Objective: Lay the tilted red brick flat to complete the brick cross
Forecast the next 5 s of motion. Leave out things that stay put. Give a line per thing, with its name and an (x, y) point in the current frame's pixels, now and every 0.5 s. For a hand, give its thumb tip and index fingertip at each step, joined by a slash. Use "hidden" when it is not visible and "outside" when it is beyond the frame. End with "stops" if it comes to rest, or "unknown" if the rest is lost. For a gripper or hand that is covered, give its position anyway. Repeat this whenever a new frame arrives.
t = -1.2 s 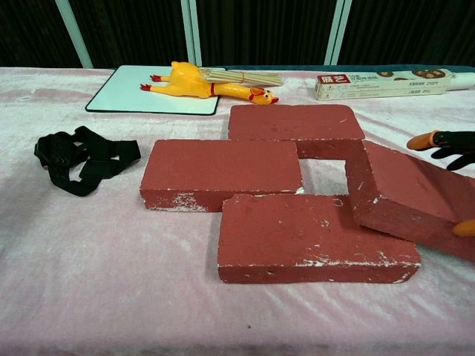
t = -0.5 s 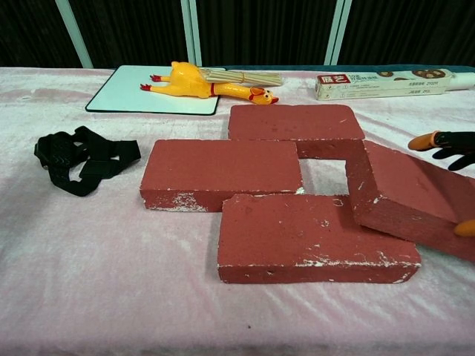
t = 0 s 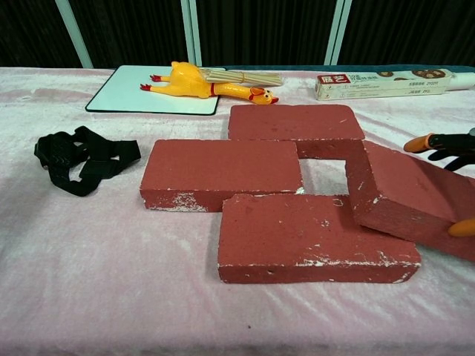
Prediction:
red brick: (425, 202) (424, 200) (419, 194) (440, 162) (431, 149) (410, 149) (393, 152) (389, 151) (386, 153) (384, 154) (380, 166)
robot hand with orange fingertips: (449, 231)/(405, 148) (448, 233)/(404, 152) (440, 222)/(400, 144) (466, 192)/(417, 113) (451, 176)/(401, 105) (421, 172)/(373, 107) (396, 175)/(351, 112) (389, 174)/(347, 112) (383, 176)/(342, 114) (380, 178)/(339, 115) (378, 178)/(338, 117)

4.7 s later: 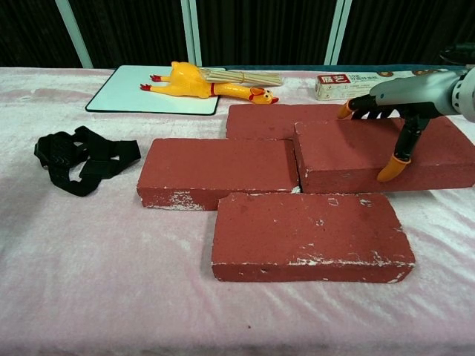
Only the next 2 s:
red brick: (383, 155) (378, 173) stops
robot hand with orange fingertips: (379, 179)/(338, 116) (378, 178)/(337, 118) (376, 168)/(336, 107) outside outside

